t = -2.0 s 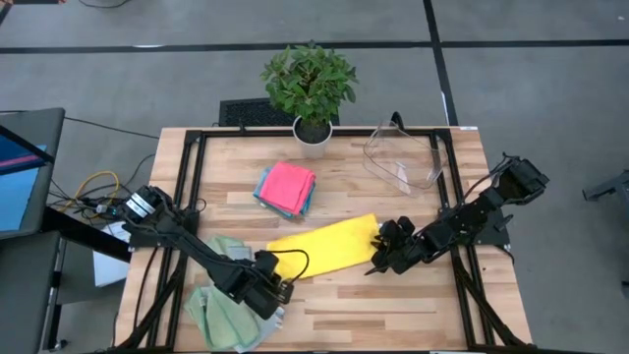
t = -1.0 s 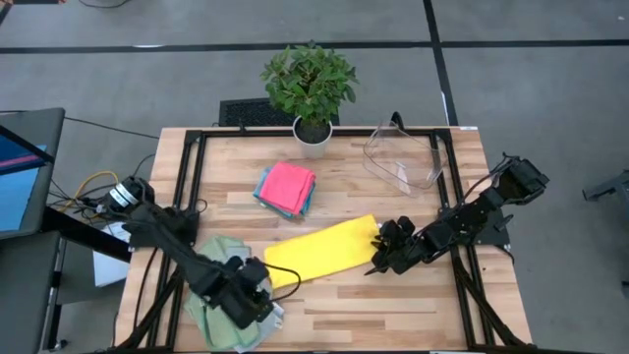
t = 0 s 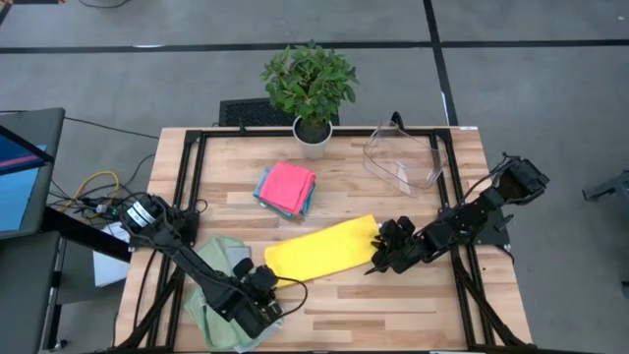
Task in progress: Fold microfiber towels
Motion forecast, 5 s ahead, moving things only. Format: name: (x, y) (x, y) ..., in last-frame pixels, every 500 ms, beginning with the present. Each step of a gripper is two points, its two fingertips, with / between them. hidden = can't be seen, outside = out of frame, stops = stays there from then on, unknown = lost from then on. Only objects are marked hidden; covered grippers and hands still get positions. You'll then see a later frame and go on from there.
yellow microfiber towel: (322, 250) (322, 250) (322, 250) (324, 250) (325, 251) (325, 252) (325, 252) (324, 252) (319, 253) (314, 255) (310, 256)
robot's left gripper: (272, 281)/(276, 287) (278, 281)/(280, 284) (266, 279)/(268, 282) (291, 273)/(293, 276) (308, 266)/(309, 268) (310, 262)/(311, 264) (310, 258)/(312, 261) (305, 253)/(307, 256) (302, 247)/(303, 250) (299, 249)/(300, 252) (298, 249)/(299, 252)
robot's right gripper: (372, 243)/(376, 238) (372, 244)/(376, 238) (373, 243)/(377, 238) (373, 245)/(377, 239) (386, 254)/(394, 246) (385, 252)/(396, 245) (381, 254)/(390, 247) (386, 249)/(387, 248) (360, 252)/(360, 251) (339, 264)/(340, 263) (332, 269)/(333, 267)

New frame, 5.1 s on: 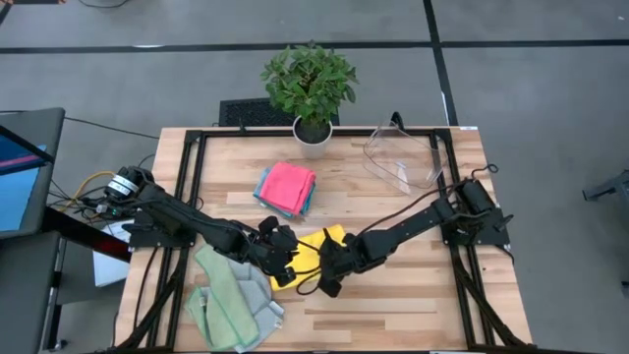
yellow microfiber towel: (310, 257) (309, 257) (309, 257) (309, 257) (309, 257) (309, 256) (311, 254) (314, 254) (317, 253) (327, 252) (334, 250)
robot's left gripper: (297, 249)/(298, 252) (293, 251)/(294, 254) (265, 254)/(266, 257) (258, 265)/(260, 268) (252, 264)/(254, 268) (247, 257)/(249, 262) (246, 256)/(248, 261) (248, 252)/(249, 257) (249, 246)/(250, 251) (250, 242)/(251, 247) (251, 237)/(254, 242)
robot's right gripper: (328, 271)/(330, 267) (322, 264)/(328, 252) (318, 267)/(322, 256) (301, 286)/(298, 270) (277, 294)/(275, 278) (278, 289)/(277, 274) (285, 286)/(284, 273) (287, 280)/(287, 280) (293, 278)/(294, 277) (312, 269)/(313, 268) (329, 261)/(330, 260)

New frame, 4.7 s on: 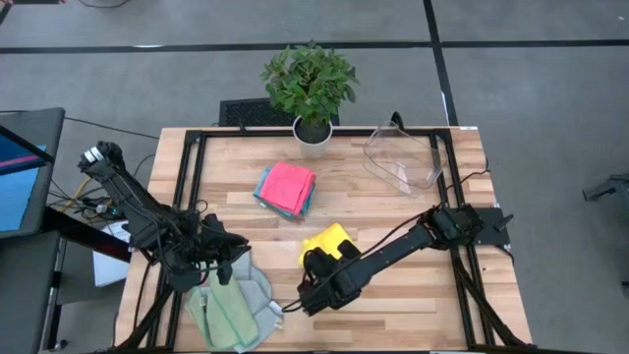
yellow microfiber towel: (330, 251) (337, 250) (341, 248) stops
robot's left gripper: (250, 242)/(252, 247) (253, 236)/(255, 241) (255, 229)/(258, 234) (257, 223)/(260, 228) (260, 225)/(262, 230) (269, 226)/(270, 231) (268, 227)/(270, 232) (268, 226)/(270, 231) (269, 224)/(271, 229) (281, 224)/(283, 229) (320, 240)/(320, 245)
robot's right gripper: (321, 263)/(322, 262) (337, 261)/(338, 260) (350, 252)/(352, 251) (354, 248)/(359, 245) (353, 233)/(366, 226) (336, 258)/(342, 243) (333, 261)/(340, 248) (340, 244)/(340, 243) (348, 223)/(353, 217) (353, 222)/(366, 211) (360, 236)/(367, 233)

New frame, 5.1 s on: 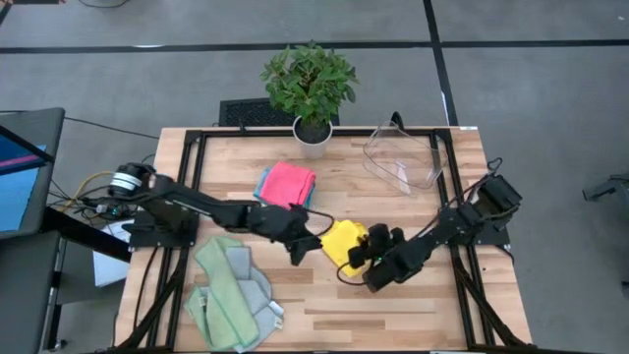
robot's left gripper: (322, 243)/(323, 247) (324, 230)/(325, 233) (324, 227)/(325, 230) (323, 228)/(325, 231) (323, 228)/(325, 231) (323, 229)/(324, 232) (334, 232)/(335, 235) (339, 204)/(341, 211) (348, 216)/(350, 225) (347, 220)/(348, 229) (348, 225)/(348, 225)
robot's right gripper: (358, 238)/(365, 235) (374, 249)/(386, 246) (369, 254)/(385, 252) (368, 254)/(374, 252) (358, 248)/(358, 248) (359, 237)/(361, 236) (372, 244)/(382, 241) (384, 261)/(394, 259) (388, 271)/(397, 268) stops

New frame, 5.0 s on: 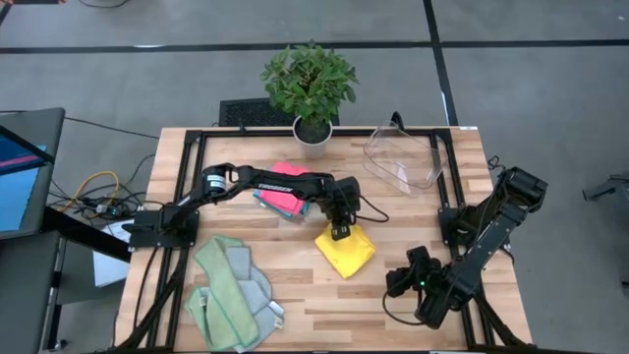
robot's left gripper: (348, 225)/(348, 225) (340, 218)/(340, 218) (329, 219)/(329, 220) (326, 218)/(327, 220) (335, 223)/(336, 225) (328, 240)/(328, 240) (325, 239)/(325, 239) (319, 232)/(321, 236) (319, 227)/(329, 236) (318, 228)/(329, 237) (323, 236)/(331, 241)
robot's right gripper: (390, 271)/(397, 269) (390, 270)/(398, 268) (369, 267)/(377, 263) (355, 246)/(362, 243) (356, 242)/(362, 239) (351, 251)/(356, 248) (357, 248)/(363, 246) (378, 247)/(392, 243) (358, 245)/(372, 243) (353, 248)/(367, 248) (356, 246)/(365, 246)

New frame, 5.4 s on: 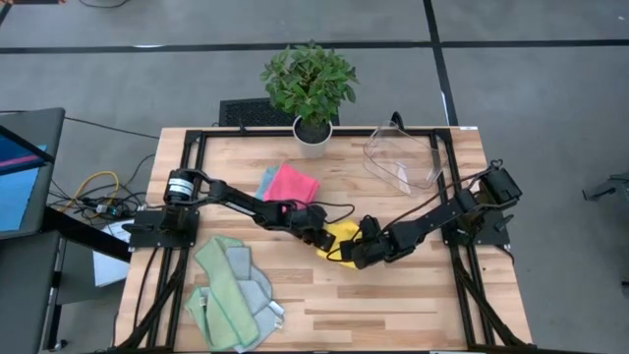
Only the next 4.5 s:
yellow microfiber towel: (341, 244) (331, 231) (317, 212) (295, 181) (289, 183) stops
robot's left gripper: (329, 243)/(330, 243) (335, 245)/(335, 245) (301, 201)/(301, 201) (275, 177)/(276, 177) (271, 177)/(272, 179) (266, 176)/(275, 184) (260, 158)/(270, 165) (271, 179)/(278, 183) (275, 186)/(281, 188) (267, 192)/(268, 196)
robot's right gripper: (355, 247)/(356, 247) (353, 254)/(354, 254) (325, 214)/(326, 214) (303, 192)/(304, 192) (299, 189)/(302, 188) (300, 189)/(309, 185) (292, 181)/(301, 175) (293, 186)/(300, 181) (294, 180)/(301, 176) (295, 214)/(298, 206)

